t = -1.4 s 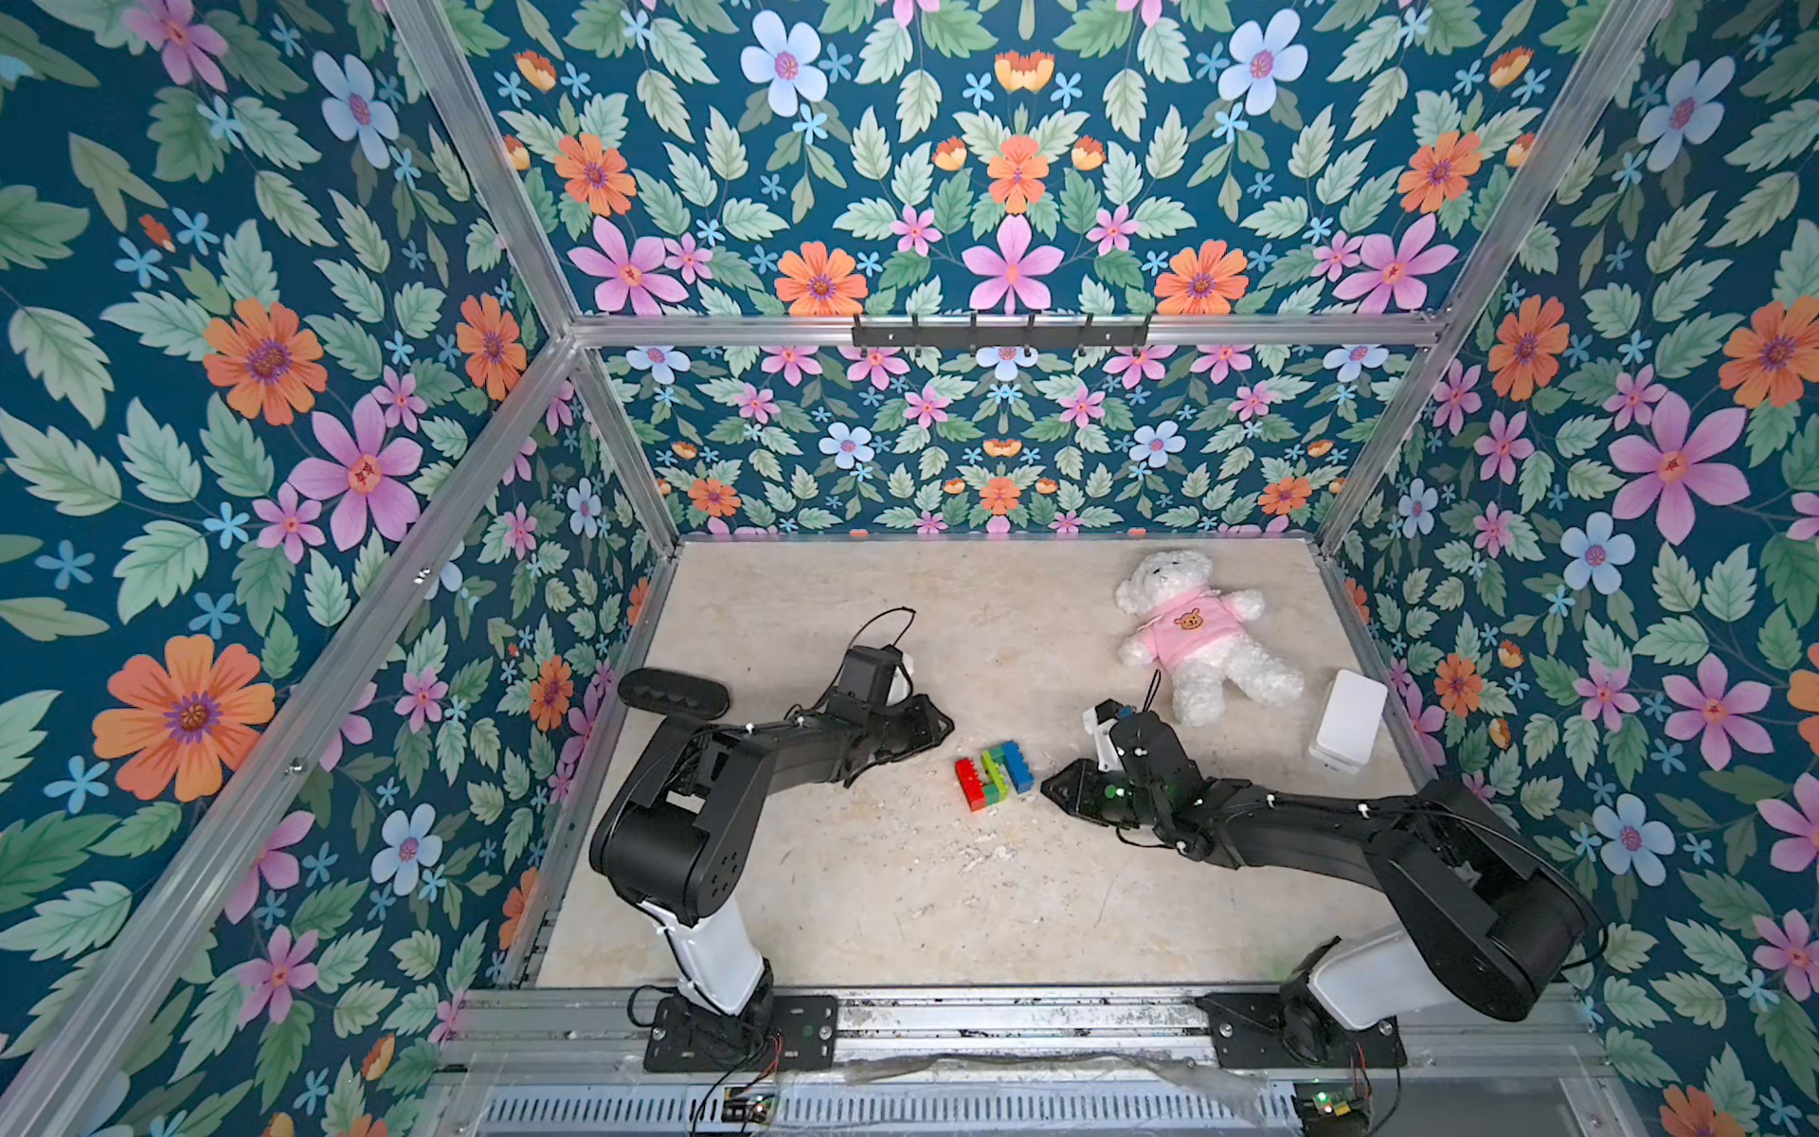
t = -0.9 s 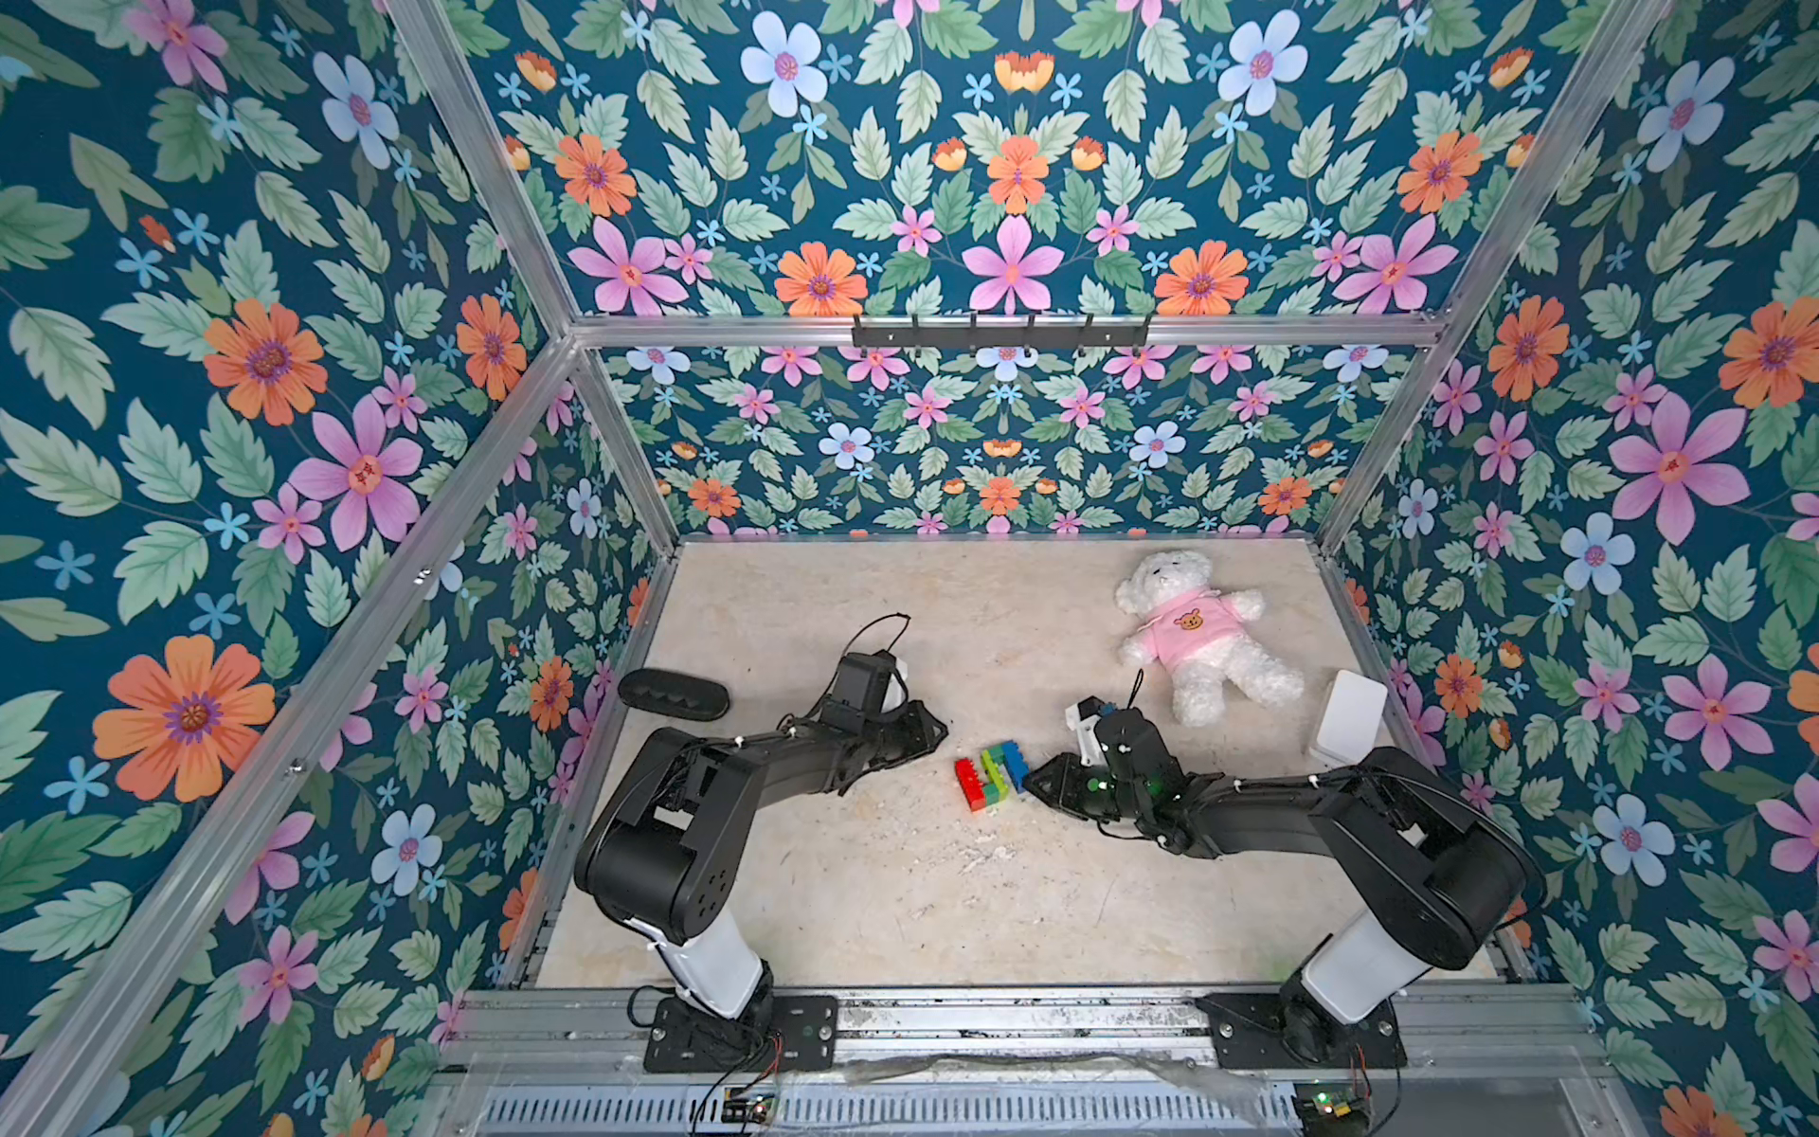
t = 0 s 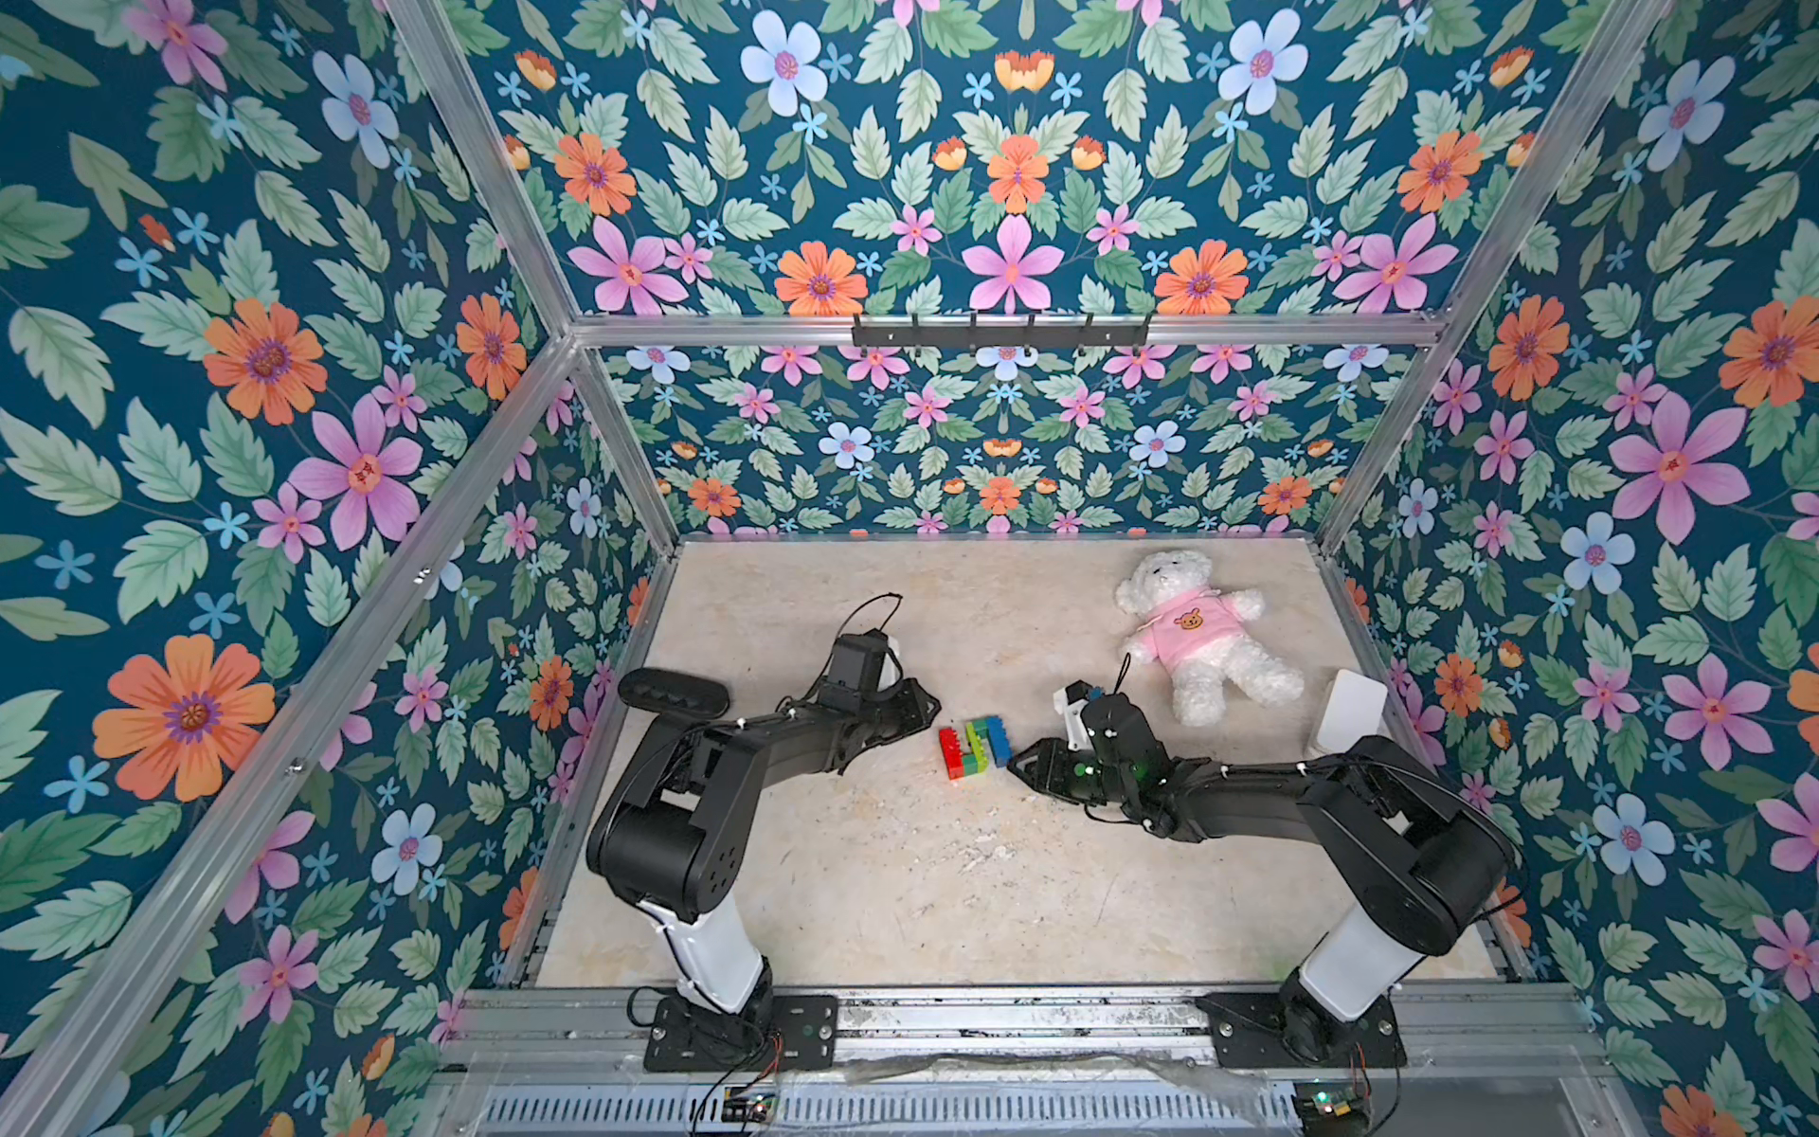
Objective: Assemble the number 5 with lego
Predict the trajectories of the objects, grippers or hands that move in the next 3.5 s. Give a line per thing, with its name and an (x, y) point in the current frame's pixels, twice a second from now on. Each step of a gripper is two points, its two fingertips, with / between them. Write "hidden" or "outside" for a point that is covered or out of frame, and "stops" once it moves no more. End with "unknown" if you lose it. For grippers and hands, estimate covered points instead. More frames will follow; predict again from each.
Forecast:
multicolored lego assembly: (975, 748) (981, 748) (993, 760) (1004, 771) (1015, 782) stops
left gripper: (941, 711)/(938, 702) (952, 731)/(946, 722) (958, 753)/(953, 744) (961, 775)/(957, 767) (960, 792)/(957, 780) (896, 727)/(889, 694) (831, 715)/(819, 681) (799, 739)/(787, 702)
right gripper: (1006, 767)/(1009, 759) (1023, 790)/(1026, 782) (1039, 788)/(1042, 779) (1057, 785)/(1060, 776) (1078, 779)/(1079, 767) (1161, 736)/(1166, 694) (1233, 732)/(1257, 684) (1242, 750)/(1270, 702)

